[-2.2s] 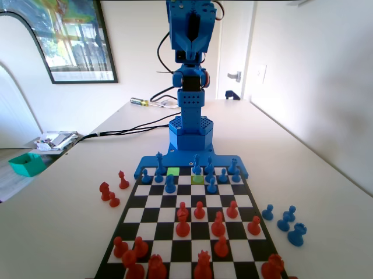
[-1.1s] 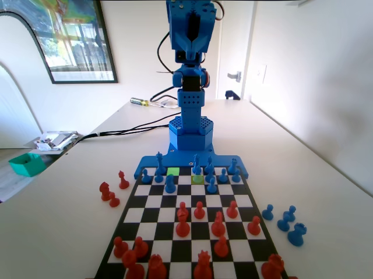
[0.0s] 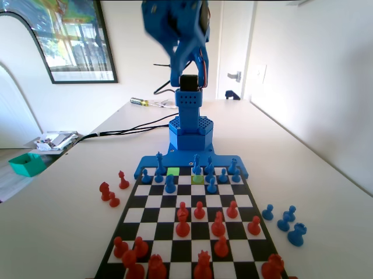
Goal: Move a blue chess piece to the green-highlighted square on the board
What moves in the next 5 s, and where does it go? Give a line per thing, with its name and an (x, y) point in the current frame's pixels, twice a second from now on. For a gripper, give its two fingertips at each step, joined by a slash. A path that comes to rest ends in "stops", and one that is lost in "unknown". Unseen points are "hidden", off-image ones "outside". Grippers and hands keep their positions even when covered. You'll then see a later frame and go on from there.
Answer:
blue chess pawn: (198, 176) (198, 176) (198, 176) (198, 176) (198, 176) (198, 176) (198, 176) (198, 176) (194, 174) (191, 172) (179, 165)
gripper: (171, 91)/(171, 91) (183, 145)/(183, 145) (190, 158)/(196, 160) (190, 162)/(198, 164) (192, 172)/(200, 174) (192, 176)/(199, 178) (192, 178)/(199, 180) (192, 178)/(197, 180) (192, 178)/(194, 178) (189, 175)/(190, 176) (177, 167)/(178, 167)

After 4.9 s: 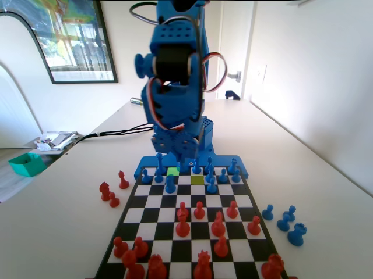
gripper: (179, 168)/(179, 168) (175, 166)/(175, 166) (170, 167)/(171, 167) (171, 171)/(172, 171) (172, 170)/(173, 170) (172, 171)/(180, 173) (169, 163)/(176, 165) (168, 138)/(168, 138) (183, 78)/(183, 78) (189, 80)/(189, 80) (189, 72)/(189, 72)

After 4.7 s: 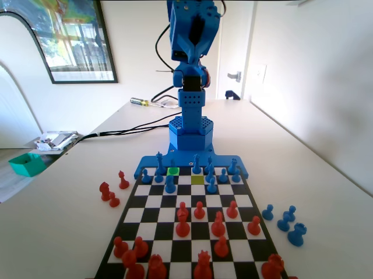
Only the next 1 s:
gripper: (189, 77)/(189, 77) (189, 69)/(189, 69) (188, 68)/(189, 68)

